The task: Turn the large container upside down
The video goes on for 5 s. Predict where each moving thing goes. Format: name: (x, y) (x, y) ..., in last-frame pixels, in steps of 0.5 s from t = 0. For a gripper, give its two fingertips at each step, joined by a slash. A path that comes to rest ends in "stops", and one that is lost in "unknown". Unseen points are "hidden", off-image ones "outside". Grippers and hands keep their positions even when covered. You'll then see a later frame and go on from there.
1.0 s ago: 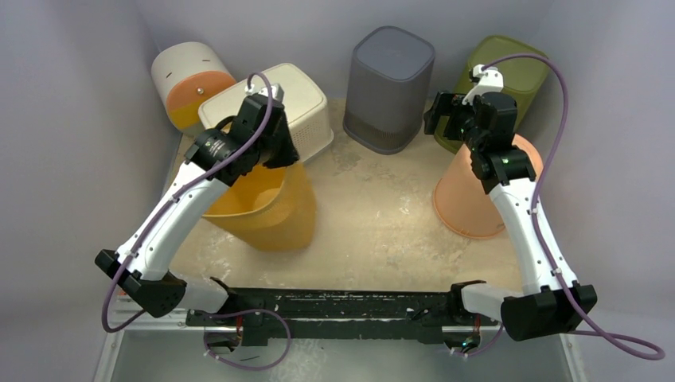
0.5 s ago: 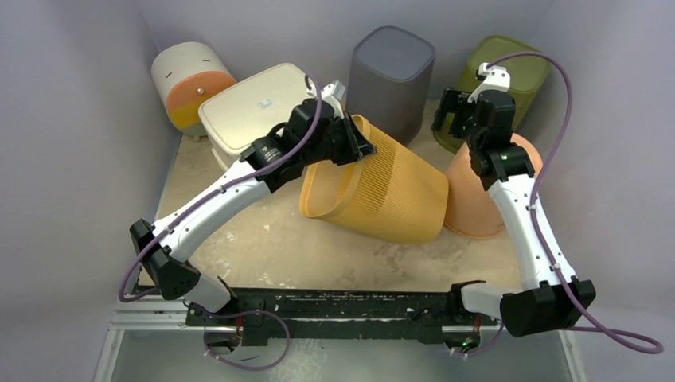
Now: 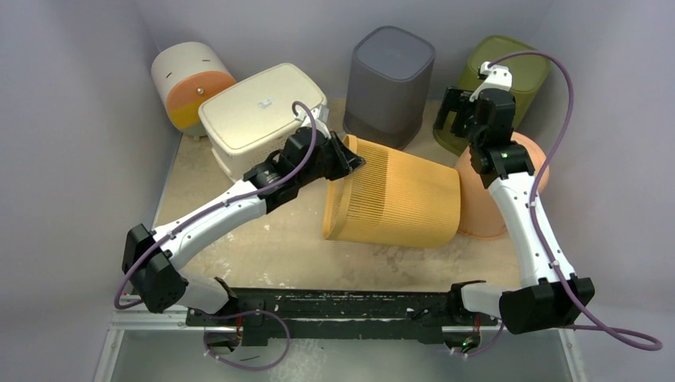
large yellow ribbed bin: (391, 194) (387, 197) (380, 201) (374, 200) (381, 194) (389, 180) (370, 165) (358, 174) (342, 193) (324, 212) (321, 225)
robot's left gripper: (360, 164)/(361, 164) (336, 175)/(344, 173) (336, 175)/(338, 175) (327, 171)/(327, 170) (341, 151)/(340, 149) (345, 160)/(344, 158) (313, 167)/(312, 165) (305, 185)/(304, 183) (299, 196)/(299, 192) (294, 205)/(297, 199) (268, 201)/(279, 195)
robot's right gripper: (441, 111)/(477, 117) (439, 111)/(475, 117) (439, 112)/(474, 117) (438, 112)/(474, 118) (437, 113)/(472, 118) (436, 115)/(470, 120) (433, 117)/(467, 123) (433, 118)/(467, 123) stops

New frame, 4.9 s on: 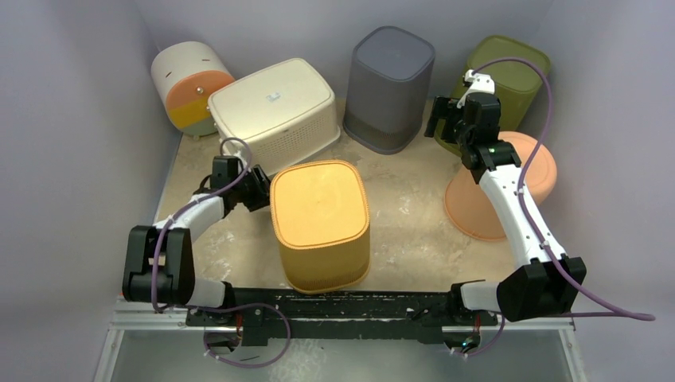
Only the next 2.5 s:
robot's left gripper: (271, 201)/(282, 195) (253, 207)/(267, 201) (234, 164)/(252, 156) (233, 151)/(252, 142) (233, 147)/(253, 138) unknown
robot's right gripper: (430, 122)/(464, 126) (399, 135)/(431, 131) (372, 158)/(400, 149) (373, 138)/(405, 133) (384, 133)/(417, 132) unknown

